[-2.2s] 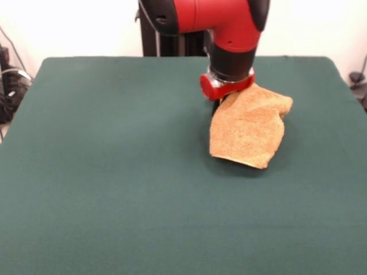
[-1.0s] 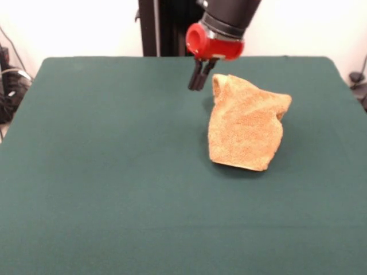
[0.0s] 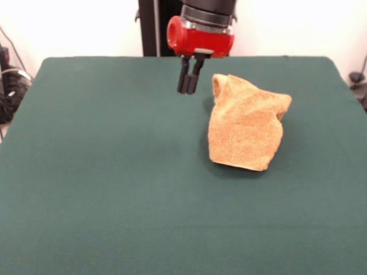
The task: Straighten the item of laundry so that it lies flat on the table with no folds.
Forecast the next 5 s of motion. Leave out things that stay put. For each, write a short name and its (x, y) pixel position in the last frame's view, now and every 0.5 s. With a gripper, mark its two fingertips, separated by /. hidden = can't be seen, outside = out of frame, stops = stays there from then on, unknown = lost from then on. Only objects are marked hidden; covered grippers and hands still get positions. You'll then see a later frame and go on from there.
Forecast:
red and black gripper: (181, 92)/(190, 93) (170, 99)/(180, 99) (192, 114)/(201, 114) (199, 132)/(209, 131) (204, 147)/(213, 146) (208, 157)/(217, 155) (205, 162)/(222, 158) (198, 165)/(227, 158) (198, 167)/(227, 160) (199, 173)/(228, 165) (199, 178)/(227, 170)

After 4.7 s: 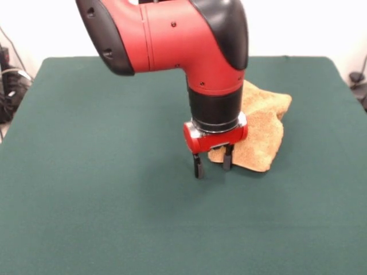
orange towel: (248, 123) (248, 123) (248, 123) (247, 122) (247, 122) (248, 120) (250, 118) (255, 112) (260, 108) (263, 107) (263, 107)
red and black gripper: (199, 178)/(227, 170) (199, 178)/(227, 171) (198, 178)/(227, 171) (199, 176)/(226, 166) (200, 175)/(226, 163) (205, 171)/(231, 158) (212, 165)/(236, 150) (221, 156)/(245, 141) (233, 153)/(256, 137) (238, 152)/(261, 136) (239, 152)/(262, 136)

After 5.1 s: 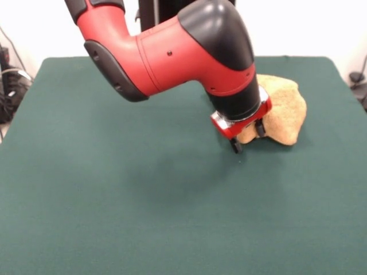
red and black gripper: (239, 152)/(262, 136) (232, 152)/(256, 135) (227, 152)/(251, 135) (223, 154)/(247, 137) (224, 155)/(248, 138) (226, 157)/(249, 140) (226, 158)/(249, 142) stops

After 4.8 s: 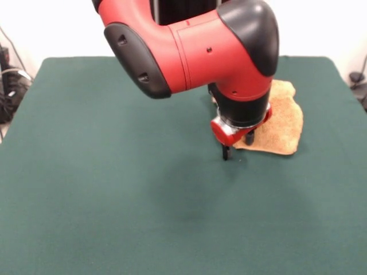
orange towel: (260, 113) (260, 113) (255, 118) stops
red and black gripper: (227, 159)/(249, 144) (227, 159)/(249, 144) (227, 160)/(237, 154) stops

